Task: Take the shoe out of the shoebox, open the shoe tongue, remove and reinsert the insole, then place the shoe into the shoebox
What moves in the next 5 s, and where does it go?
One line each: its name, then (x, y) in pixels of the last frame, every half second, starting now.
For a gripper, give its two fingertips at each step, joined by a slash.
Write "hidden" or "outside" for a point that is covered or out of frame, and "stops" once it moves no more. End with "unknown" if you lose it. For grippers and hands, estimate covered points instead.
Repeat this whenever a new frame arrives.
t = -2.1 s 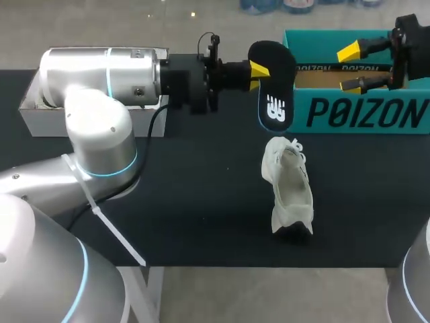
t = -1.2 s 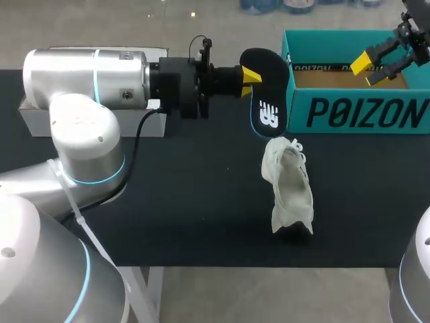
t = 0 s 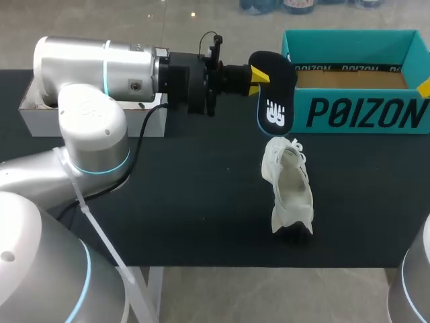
black insole with white logo: (275, 92) (278, 94) (279, 94) (279, 94) (279, 94) (280, 102) (284, 139) (293, 170) (300, 192) (292, 193) (289, 199)
robot's left gripper: (268, 82)/(267, 84) (271, 84)/(271, 86) (272, 85)/(272, 86) (273, 85)/(272, 86) (273, 85)/(272, 86) (274, 86)/(273, 88) (279, 129)/(278, 131) (290, 161)/(290, 163) (299, 186)/(299, 188) (288, 186)/(288, 188) (288, 195)/(287, 197)
robot's right gripper: (421, 95)/outside outside stops

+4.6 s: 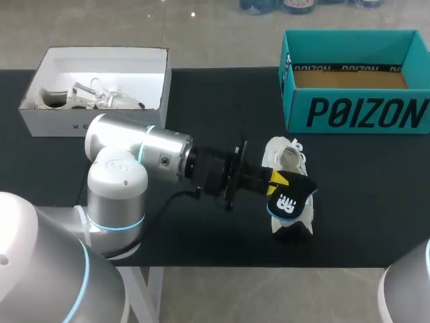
black insole with white logo: (291, 194) (289, 200) (288, 204) (296, 198) (295, 199) (293, 200) (290, 195) (292, 189) (292, 189) (292, 189) (294, 185)
robot's left gripper: (288, 187)/(287, 189) (288, 197)/(288, 198) (283, 198)/(282, 200) (295, 192)/(294, 194) (294, 193)/(294, 195) (289, 197)/(288, 199) (286, 193)/(285, 194) (287, 184)/(286, 185) (285, 179)/(282, 190) (287, 187)/(284, 193) (291, 189)/(291, 190)

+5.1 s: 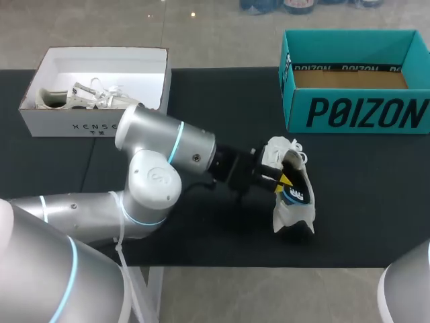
robot's left gripper: (291, 187)/(290, 189) (290, 184)/(289, 186) (292, 175)/(284, 193) (294, 192)/(294, 194) (292, 185)/(292, 186) (301, 186)/(293, 199) (297, 190)/(292, 199) (293, 195)/(293, 196) (298, 196)/(297, 197) (292, 189)/(284, 201) (293, 177)/(268, 203)

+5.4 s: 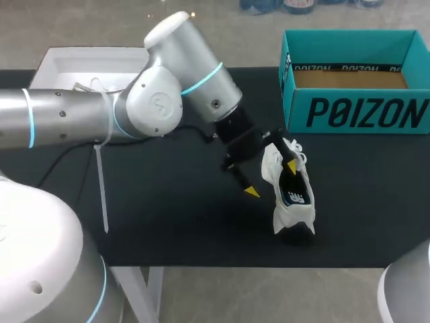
robot's left gripper: (291, 175)/(260, 196) (294, 176)/(260, 192) (305, 188)/(273, 195) (293, 202)/(287, 202) (293, 216)/(293, 216) (299, 212)/(299, 212) (294, 220)/(294, 220) (295, 223)/(295, 223) (289, 208)/(289, 208) (284, 184)/(284, 184) (287, 183)/(284, 184)

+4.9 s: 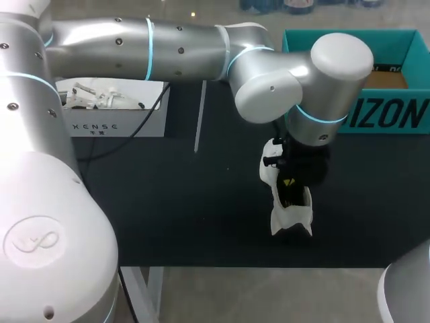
robot's left gripper: (286, 182)/(286, 182) (294, 185)/(271, 189) (297, 181)/(266, 187) (295, 169)/(264, 175) (296, 159)/(264, 166) (295, 139)/(262, 146) (287, 151)/(278, 152) (284, 174)/(284, 174) (285, 166)/(285, 166) (284, 189)/(284, 189) (284, 206)/(284, 206)

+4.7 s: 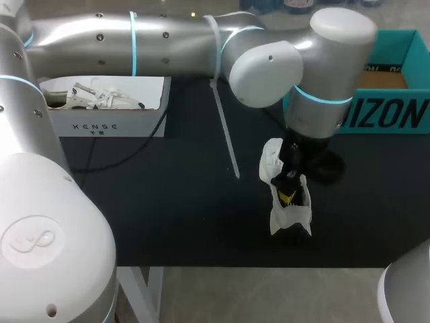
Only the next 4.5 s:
black insole with white logo: (289, 185) (289, 185) (289, 185) (289, 185) (289, 185) (289, 185) (289, 185) (290, 186) (287, 186) (270, 180)
white sneaker: (288, 188) (288, 188) (288, 188) (288, 188) (288, 188) (288, 188) (288, 188) (289, 189) (286, 189) (269, 182)
robot's left gripper: (285, 200)/(285, 200) (285, 209)/(284, 210) (288, 201)/(275, 218) (286, 197)/(277, 224) (285, 203)/(284, 234) (289, 204)/(287, 233) (294, 205)/(293, 234) (296, 217)/(296, 225) (293, 219)/(293, 221) (266, 206)/(265, 208)

